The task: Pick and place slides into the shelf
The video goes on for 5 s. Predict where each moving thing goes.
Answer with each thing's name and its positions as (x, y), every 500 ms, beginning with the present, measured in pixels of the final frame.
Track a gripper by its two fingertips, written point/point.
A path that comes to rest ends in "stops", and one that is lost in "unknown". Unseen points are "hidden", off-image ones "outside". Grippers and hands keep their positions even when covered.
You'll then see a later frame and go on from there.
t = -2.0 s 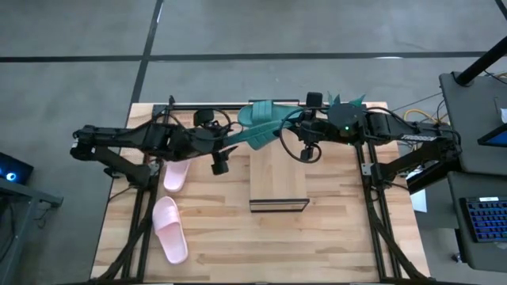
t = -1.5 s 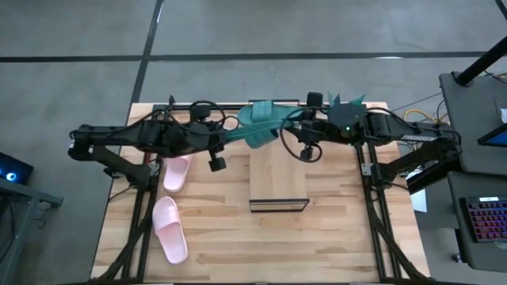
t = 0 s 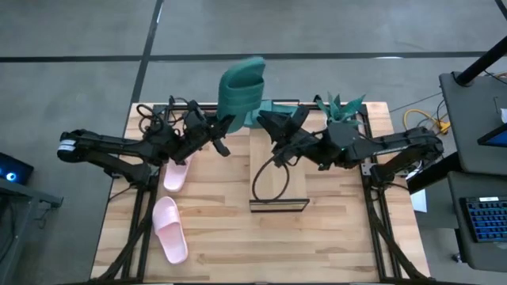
teal slide sandal: (240, 95) (244, 96) (247, 97) (260, 106) (275, 117) (282, 129) (285, 139) (288, 150) (287, 150) (275, 126) (271, 125)
robot's left gripper: (232, 108)/(234, 110) (236, 110)/(237, 112) (243, 117)/(244, 119) (246, 121)/(248, 128) (227, 119)/(232, 141) (236, 126)/(241, 144) (245, 125)/(250, 142) (254, 130)/(257, 141) (260, 134)/(261, 135) (247, 125)/(247, 126) (238, 127)/(238, 128)
robot's right gripper: (257, 117)/(259, 113) (253, 114)/(255, 109) (255, 106)/(258, 102) (260, 99)/(260, 99) (280, 95)/(280, 95) (284, 117)/(284, 116) (283, 127)/(283, 127) (282, 129)/(282, 129) (282, 131)/(281, 129) (293, 92)/(296, 82) (294, 91)/(296, 82)

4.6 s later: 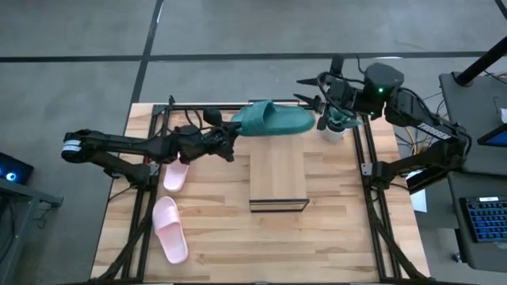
teal slide sandal: (273, 120) (271, 127) (269, 133) (269, 138) stops
robot's left gripper: (245, 123)/(245, 124) (239, 130)/(239, 131) (242, 138)/(242, 139) (247, 142)/(247, 142) (247, 139)/(247, 141) (246, 137)/(246, 148) (239, 135)/(241, 149) (241, 139)/(241, 153) (242, 134)/(243, 148) (240, 134)/(242, 148) (234, 132)/(237, 146)
robot's right gripper: (294, 92)/(297, 82) (294, 90)/(296, 82) (293, 91)/(295, 83) (293, 92)/(295, 84) (293, 92)/(295, 84) (293, 92)/(294, 85) (293, 92)/(294, 85) (293, 94)/(294, 87) (293, 94)/(294, 88) (293, 96)/(294, 91) (291, 125)/(291, 125)

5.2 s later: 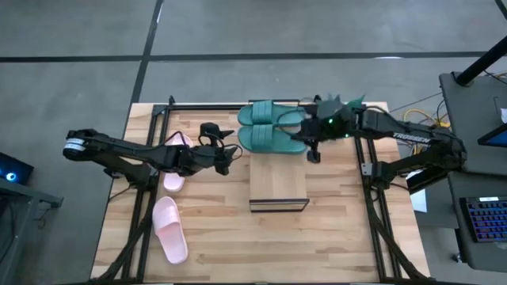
robot's left gripper: (233, 132)/(236, 146) (232, 131)/(235, 146) (230, 130)/(234, 145) (227, 129)/(231, 143) (223, 128)/(228, 143) (222, 129)/(227, 144) (210, 135)/(216, 150) (197, 149)/(202, 163) (181, 152)/(185, 166) (179, 153)/(181, 167) (179, 153)/(179, 166)
robot's right gripper: (291, 140)/(291, 140) (290, 161)/(290, 161) (293, 156)/(293, 156) (290, 154)/(290, 154) (291, 151)/(291, 151) (288, 150)/(288, 147) (288, 145)/(288, 138) stops

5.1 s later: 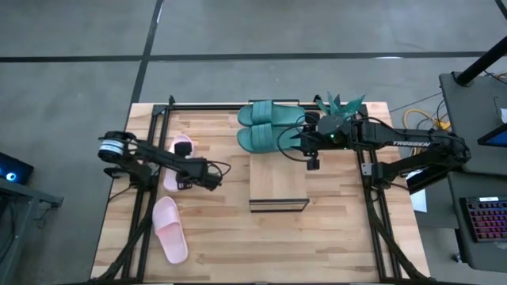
pink slide sandal: (178, 163) (178, 163) (178, 163) (178, 163) (182, 162) (197, 163) (214, 169) (227, 170) (236, 174) (244, 173) (248, 172)
robot's left gripper: (180, 154)/(181, 167) (178, 151)/(179, 165) (178, 149)/(180, 162) (178, 153)/(178, 154) (176, 148)/(176, 148) (187, 142)/(187, 142) (217, 155)/(217, 155) (230, 158)/(230, 158) (240, 162)/(240, 162) (247, 162)/(247, 162) (251, 163)/(251, 163)
robot's right gripper: (290, 146)/(290, 139) (291, 146)/(291, 140) (292, 147)/(291, 141) (292, 147)/(291, 141) (292, 146)/(292, 140) (297, 143)/(297, 136) (302, 155)/(300, 148) (292, 177)/(285, 164) (279, 172)/(273, 158) (277, 173)/(271, 159) (272, 172)/(268, 164)

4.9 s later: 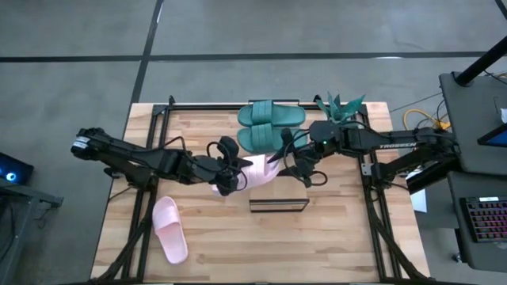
pink slide sandal: (248, 173) (246, 172) (263, 178) (277, 180) (280, 183) stops
robot's left gripper: (251, 163)/(251, 163) (251, 160)/(251, 162) (236, 154)/(235, 169) (229, 154)/(229, 171) (229, 154)/(229, 170) (231, 157)/(230, 173) (233, 159)/(232, 174) stops
robot's right gripper: (273, 175)/(268, 164) (270, 166)/(270, 165) (285, 179)/(284, 178) (301, 181)/(300, 181) (304, 186)/(304, 185) (306, 188)/(306, 187) (307, 191)/(303, 183) (308, 192)/(303, 178) (313, 201)/(306, 186) (314, 200)/(307, 186) (311, 205)/(307, 199)

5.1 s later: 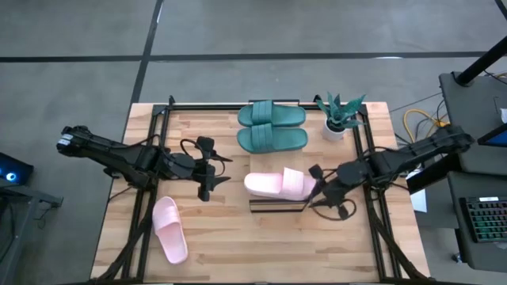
robot's right gripper: (307, 206)/(305, 202) (307, 200)/(307, 200) (305, 193)/(305, 193) (304, 167)/(304, 167) (306, 163)/(306, 163) (307, 168)/(307, 168) (308, 173)/(308, 173) (305, 165)/(305, 165) (295, 162)/(295, 162) (284, 169)/(284, 169) (283, 174)/(283, 174)

